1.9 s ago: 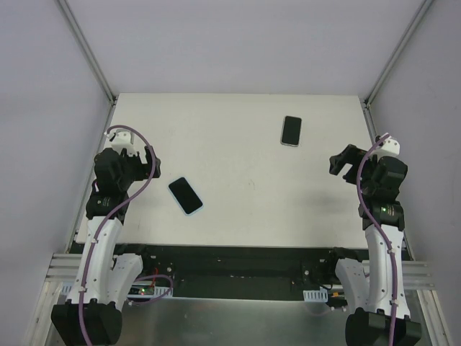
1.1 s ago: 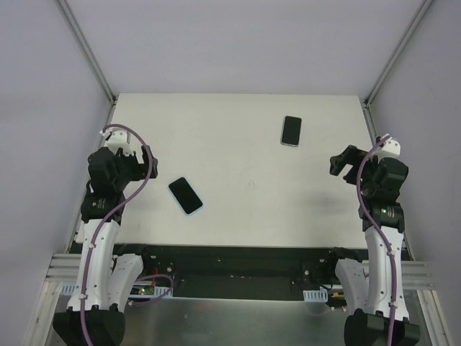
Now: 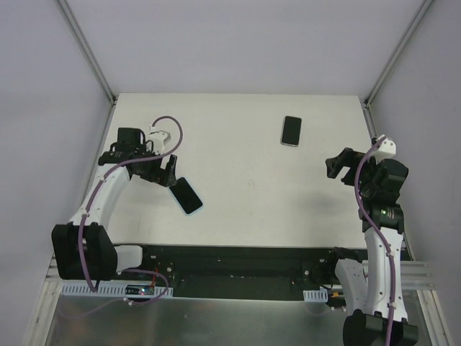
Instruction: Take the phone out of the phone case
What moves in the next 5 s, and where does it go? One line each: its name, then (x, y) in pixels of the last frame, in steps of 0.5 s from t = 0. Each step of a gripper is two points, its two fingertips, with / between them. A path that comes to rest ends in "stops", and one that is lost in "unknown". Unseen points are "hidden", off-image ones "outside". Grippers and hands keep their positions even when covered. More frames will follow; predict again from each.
black phone in light blue case: (185, 195) (185, 195) (185, 195) (187, 196) (187, 196) (187, 196) (188, 195) (192, 192) stops
left gripper: (171, 187)/(150, 180) (181, 183)/(159, 177) (185, 190)/(165, 184) (187, 193)/(167, 185) (186, 194)/(165, 187) (187, 194)/(166, 188) (194, 194)/(172, 190) (202, 190)/(180, 185) stops

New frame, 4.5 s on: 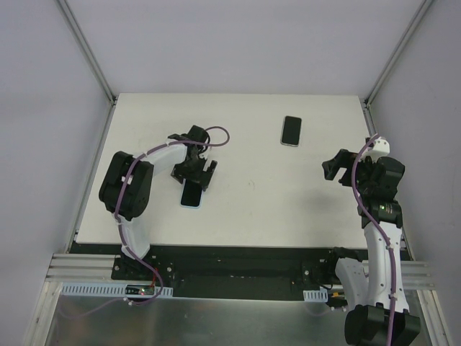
black phone in light blue case: (193, 191) (193, 191) (194, 192) (198, 190) (213, 187) (223, 183) (225, 180) (229, 179) (234, 178) (248, 175) (256, 174)
left gripper: (204, 191)/(181, 183) (204, 192)/(183, 183) (205, 192)/(186, 183) (210, 192)/(193, 181) (223, 191)/(208, 178) (233, 189)/(217, 175) (234, 186)/(220, 172) (237, 185)/(223, 170) (240, 185)/(226, 170) (242, 177)/(237, 164) (236, 169)/(232, 138)
right gripper: (326, 178)/(340, 183) (324, 177)/(339, 182) (323, 176)/(337, 181) (315, 177)/(329, 181) (278, 163)/(295, 167) (251, 157)/(267, 161) (244, 162)/(258, 168) (243, 165)/(254, 171) (246, 165)/(255, 171) (256, 167)/(260, 168) (265, 166)/(269, 167)

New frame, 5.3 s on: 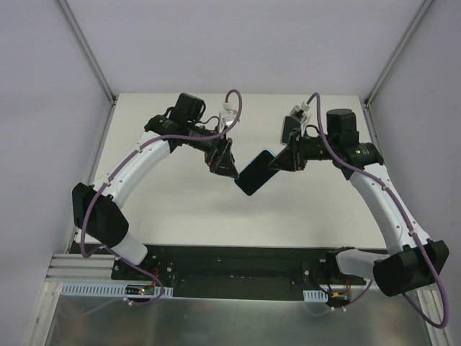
black phone in light blue case: (257, 172) (258, 169) (260, 170) (251, 178) (247, 183) (248, 185) (250, 179) (252, 162) (251, 143) (249, 142) (242, 157)
left gripper: (238, 177)/(231, 145) (244, 192)/(239, 162) (247, 190)/(242, 177) (236, 195)/(234, 182) (231, 197)/(231, 185) (230, 198)/(231, 186) (232, 192)/(233, 169) (236, 178)/(236, 154) (241, 163)/(237, 150) (243, 155)/(237, 147) (234, 168)/(229, 158)
right gripper: (268, 166)/(272, 166) (267, 162)/(271, 163) (270, 161)/(274, 162) (271, 177)/(275, 169) (266, 188)/(272, 174) (260, 191)/(267, 177) (262, 183)/(268, 175) (264, 168)/(269, 162) (264, 150)/(269, 146) (262, 150)/(268, 145) (262, 166)/(267, 154)

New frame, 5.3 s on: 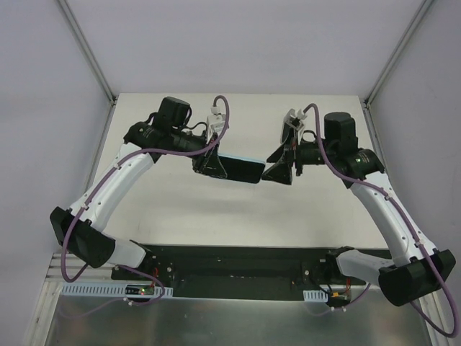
black phone in light blue case: (237, 169) (241, 181) (243, 180) (244, 181) (252, 176) (258, 172) (258, 171) (259, 172) (260, 173) stops
left gripper: (227, 177)/(223, 167) (230, 187)/(228, 176) (233, 187)/(231, 175) (234, 187)/(231, 175) (234, 182)/(229, 163) (243, 164)/(237, 150) (250, 156)/(245, 148) (253, 154)/(249, 148) (254, 153)/(251, 148) stops
right gripper: (261, 178)/(267, 161) (257, 190)/(262, 171) (254, 192)/(259, 177) (252, 191)/(258, 181) (259, 188)/(264, 181) (265, 185)/(270, 179) (266, 183)/(270, 178) (266, 183)/(271, 178) (267, 184)/(272, 179) stops

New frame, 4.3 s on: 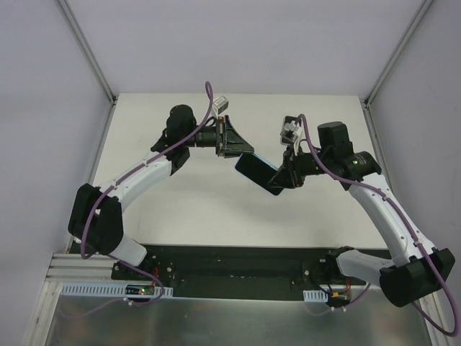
black phone in light blue case: (261, 173) (262, 174) (263, 176) (264, 176) (263, 174) (259, 170) (259, 167) stops
left gripper: (254, 152)/(252, 148) (255, 153)/(253, 148) (256, 153)/(254, 149) (257, 154)/(255, 150) (257, 152)/(254, 148) (254, 151)/(242, 152) (241, 156)/(238, 151) (233, 171)/(231, 160) (238, 174)/(237, 167) stops
right gripper: (268, 185)/(272, 180) (269, 186)/(273, 181) (270, 188)/(274, 182) (270, 188)/(274, 182) (270, 186)/(274, 181) (266, 182)/(270, 176) (265, 180)/(270, 175) (264, 176)/(269, 172) stops

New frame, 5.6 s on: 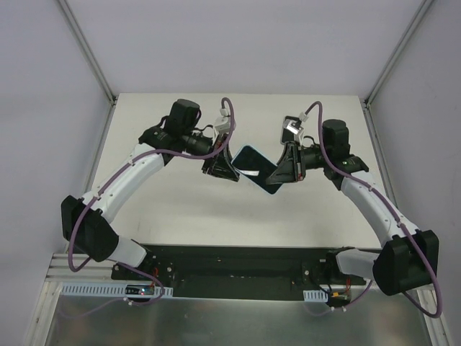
black phone in light blue case: (259, 169) (259, 175) (258, 174) (258, 171) (259, 170) (261, 170) (261, 170) (261, 171) (261, 176) (263, 179) (266, 182)
left gripper: (238, 181)/(237, 173) (236, 191)/(236, 182) (233, 189)/(233, 176) (236, 175)/(235, 161) (251, 156)/(248, 150) (256, 152)/(253, 147) (256, 152)/(254, 148) (256, 153)/(254, 149) (256, 159)/(253, 154) (257, 160)/(254, 156) (260, 162)/(257, 158)
right gripper: (266, 182)/(270, 177) (266, 186)/(271, 180) (265, 184)/(270, 179) (263, 182)/(269, 177) (265, 180)/(270, 175) (267, 179)/(272, 174) (267, 179)/(272, 175) (267, 180)/(272, 175) (267, 186)/(272, 181) (269, 189)/(274, 184) (271, 192)/(276, 187)

